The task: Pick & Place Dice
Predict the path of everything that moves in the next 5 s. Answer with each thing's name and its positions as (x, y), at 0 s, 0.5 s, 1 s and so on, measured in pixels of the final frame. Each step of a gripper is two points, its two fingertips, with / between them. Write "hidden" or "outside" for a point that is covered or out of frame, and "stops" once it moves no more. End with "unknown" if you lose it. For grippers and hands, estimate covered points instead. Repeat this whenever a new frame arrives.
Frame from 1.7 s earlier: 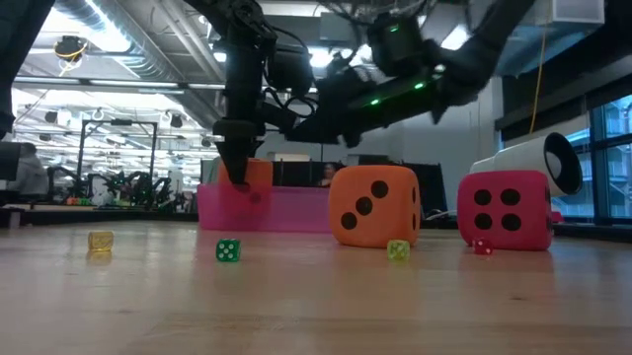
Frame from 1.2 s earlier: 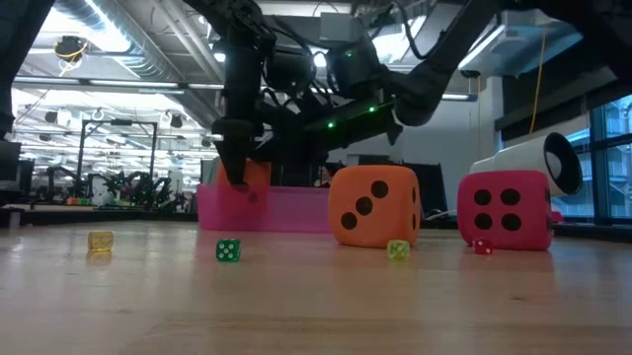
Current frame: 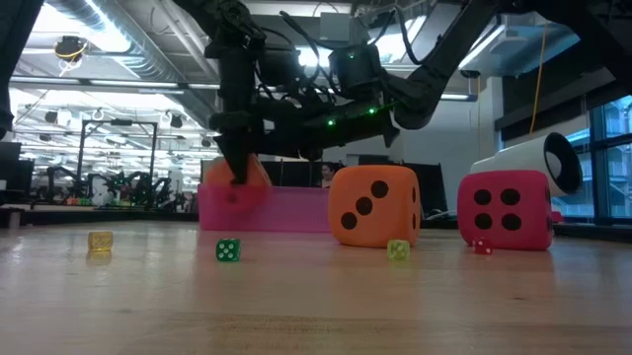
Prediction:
robot's right gripper: (248, 147)/(248, 147) (255, 160)/(255, 160) stops

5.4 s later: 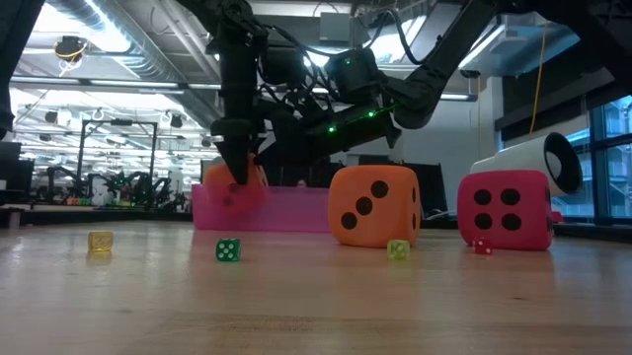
large orange foam die: (235, 184) (234, 185) (231, 184) (235, 186) (247, 192) (244, 194) (247, 200) (248, 202) (248, 202) (250, 202) (242, 202)
robot's left gripper: (257, 176)/(245, 184) (253, 177)/(243, 184) (250, 178)/(242, 184) (255, 177)/(241, 184) (261, 178)/(252, 182) (260, 174)/(253, 177) (262, 140)/(259, 139) (252, 142)/(249, 140) (274, 136)/(277, 133) (295, 172)/(292, 176) (268, 190)/(261, 199)
robot's right gripper: (254, 161)/(256, 161) (254, 161)/(256, 161) (254, 161)/(256, 161) (254, 161)/(256, 161) (256, 161)/(258, 162) (257, 160)/(258, 161) (258, 165)/(260, 166) (267, 159)/(269, 159) (300, 195)/(302, 195) (308, 204)/(310, 203) (310, 205)/(312, 205)

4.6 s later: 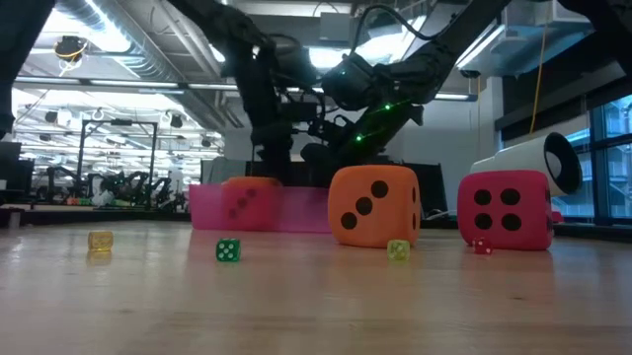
large orange foam die: (251, 202) (240, 202) (229, 202) stops
robot's left gripper: (297, 182)/(293, 188) (263, 190)/(256, 199) (273, 177)/(269, 182) (246, 123)/(250, 125) (243, 103)/(247, 105) (256, 139)/(261, 144) (291, 117)/(290, 108) (345, 112)/(343, 108) (407, 168)/(392, 158) (411, 161)/(392, 149) (404, 180)/(382, 171)
robot's right gripper: (308, 204)/(310, 204) (310, 205)/(312, 205) (306, 196)/(309, 196) (304, 167)/(306, 167) (350, 131)/(351, 132) (407, 118)/(407, 118) (470, 49)/(467, 52) (497, 71)/(494, 74) (496, 58)/(492, 61) stops

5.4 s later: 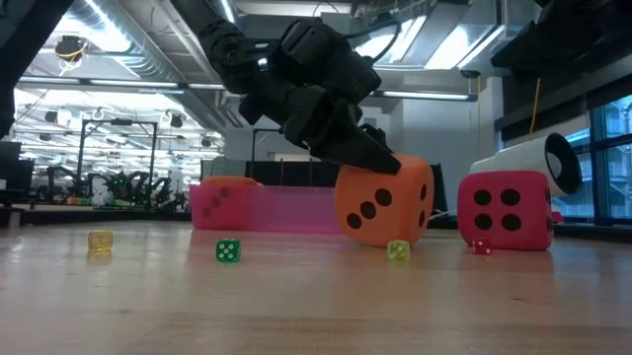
large orange foam die: (384, 200) (381, 201) (383, 201) (384, 201) (380, 190) (375, 176) (364, 166) (326, 174) (295, 184) stops
robot's left gripper: (410, 174)/(391, 168) (404, 181)/(385, 175) (405, 180)/(389, 170) (409, 176)/(395, 169) (405, 181)/(396, 178) (404, 179)/(396, 176) (381, 128)/(379, 131) (325, 129)/(333, 142) (309, 169)/(318, 180) stops
robot's right gripper: (496, 59)/(493, 62) (496, 59)/(493, 62) (496, 59)/(493, 62) (496, 59)/(493, 62) (496, 58)/(493, 61) (496, 58)/(492, 61) (496, 58)/(492, 62) (495, 58)/(492, 61) (495, 57)/(492, 60) (495, 57)/(492, 60) (475, 58)/(473, 60)

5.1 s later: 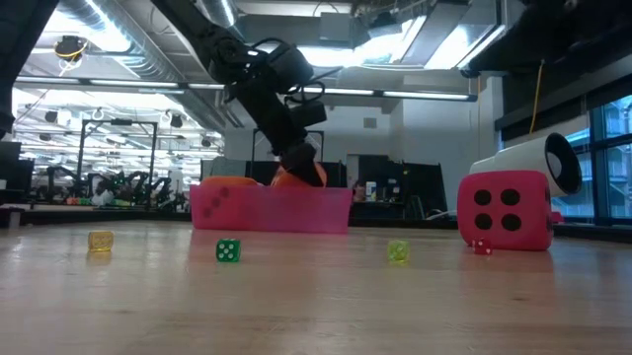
large orange foam die: (298, 187) (290, 188) (287, 189) (294, 197) (290, 204) (284, 206) stops
robot's left gripper: (312, 169)/(318, 183) (304, 174)/(312, 186) (299, 173)/(308, 189) (301, 173)/(309, 189) (289, 164)/(299, 186) (301, 140)/(311, 162) (287, 99)/(298, 111) (275, 83)/(283, 92) (244, 39)/(253, 38) (235, 37)/(244, 33) (235, 38)/(246, 34)
robot's right gripper: (471, 66)/(470, 68) (466, 73)/(464, 75) (466, 73)/(465, 75) (466, 73)/(465, 75) (466, 73)/(465, 75) (465, 71)/(464, 73) (464, 69)/(463, 71) (452, 51)/(451, 53) (438, 64)/(433, 73) (429, 67)/(416, 89) (488, 136)/(447, 147)

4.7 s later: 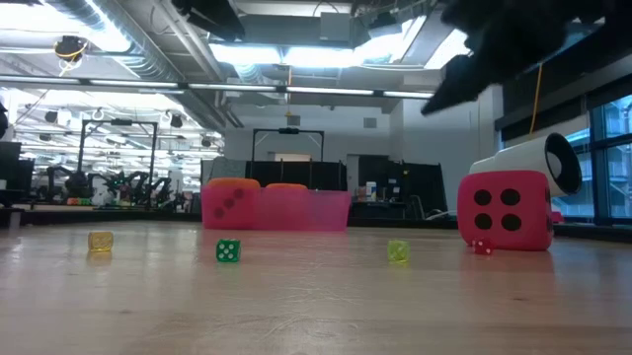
large pink foam die: (505, 210) (505, 210) (505, 210) (506, 210) (506, 210) (507, 210) (509, 210) (501, 206) (440, 175) (344, 139) (293, 148)
robot's right gripper: (444, 101)/(424, 116) (518, 157)/(460, 166) (535, 173)/(465, 172) (525, 161)/(457, 161) (531, 170)/(462, 171) (539, 183)/(468, 183) (543, 182)/(473, 186) (534, 183)/(472, 185) (475, 148)/(428, 147) (336, 106)/(326, 87) (294, 136)/(298, 126)

